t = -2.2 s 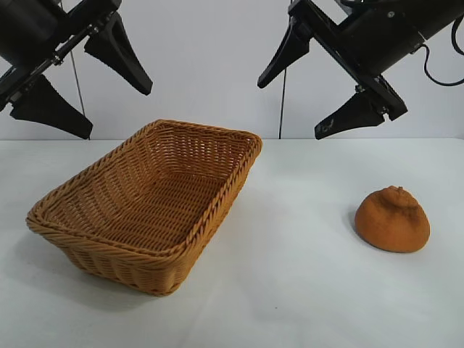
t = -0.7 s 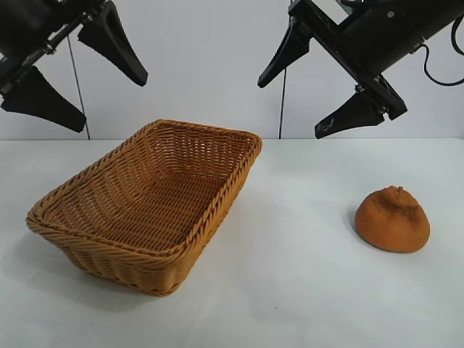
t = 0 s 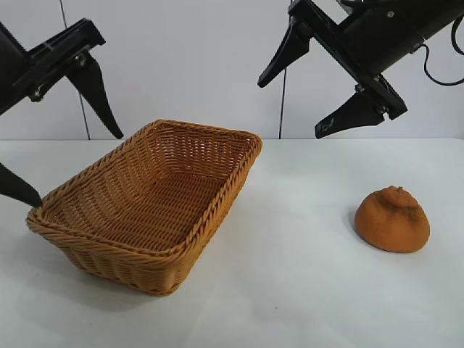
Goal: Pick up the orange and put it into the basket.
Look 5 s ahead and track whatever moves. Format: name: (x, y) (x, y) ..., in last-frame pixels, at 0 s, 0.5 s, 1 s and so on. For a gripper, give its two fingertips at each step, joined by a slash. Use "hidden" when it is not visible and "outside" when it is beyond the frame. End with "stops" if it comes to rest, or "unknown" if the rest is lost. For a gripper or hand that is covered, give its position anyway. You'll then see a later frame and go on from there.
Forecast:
woven wicker basket: (146, 204) (146, 204) (150, 204) (164, 203) (185, 197) (198, 182) (180, 187) (173, 201) (170, 203) (166, 205) (175, 194)
robot's left gripper: (57, 193)/(111, 151) (62, 248)/(108, 203) (84, 296)/(123, 253) (100, 292)/(119, 271) (107, 291)/(125, 269) (122, 220)/(139, 204) (81, 224)/(102, 210) (62, 266)/(84, 250) (55, 270)/(95, 243) (62, 259)/(97, 236) (78, 233)/(83, 229)

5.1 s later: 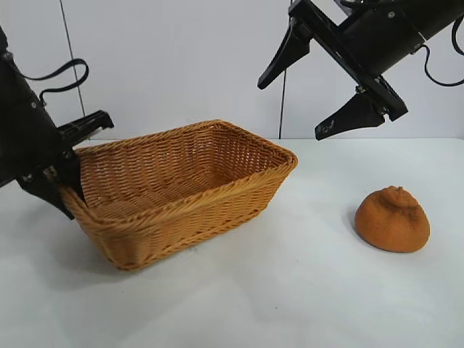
woven wicker basket: (177, 192) (171, 169) (176, 191) (182, 210) stops
robot's left gripper: (79, 218)/(85, 214) (72, 170)/(78, 167) (78, 190)/(83, 189) (89, 213)/(96, 211) (60, 205)/(105, 194) outside/(10, 144) outside outside stops
robot's right gripper: (270, 104)/(306, 135) (270, 104)/(306, 135) (270, 104)/(305, 135) (270, 104)/(305, 135) (270, 105)/(306, 135) (270, 105)/(306, 135) (270, 105)/(306, 135) (269, 106)/(305, 137) (269, 106)/(305, 137) (277, 111)/(315, 138) (364, 127)/(413, 134)

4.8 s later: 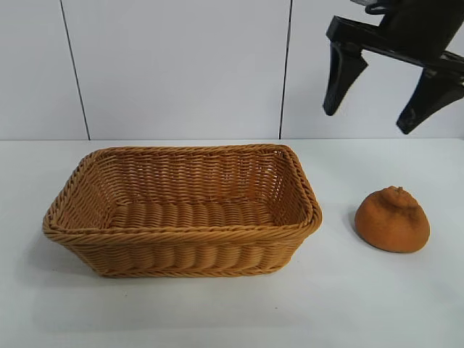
plush orange: (392, 220) (392, 220) (393, 221) (401, 184) (412, 123) (331, 108) (199, 129) (195, 204) (189, 207) stops
robot's right gripper: (339, 123)/(386, 134) (385, 146)/(433, 155) (370, 220)/(415, 228) (393, 225)/(398, 226) (407, 130)/(413, 131) (313, 99)/(318, 100) (195, 139)/(200, 140) (192, 214)/(201, 214) (191, 189)/(236, 190) (230, 98)/(275, 97) (353, 81)/(397, 83)

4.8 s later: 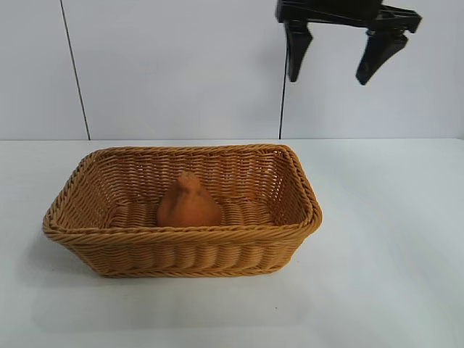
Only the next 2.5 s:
robot's right gripper: (302, 86)/(344, 86) (412, 79)/(457, 82) (445, 124)/outside outside outside outside

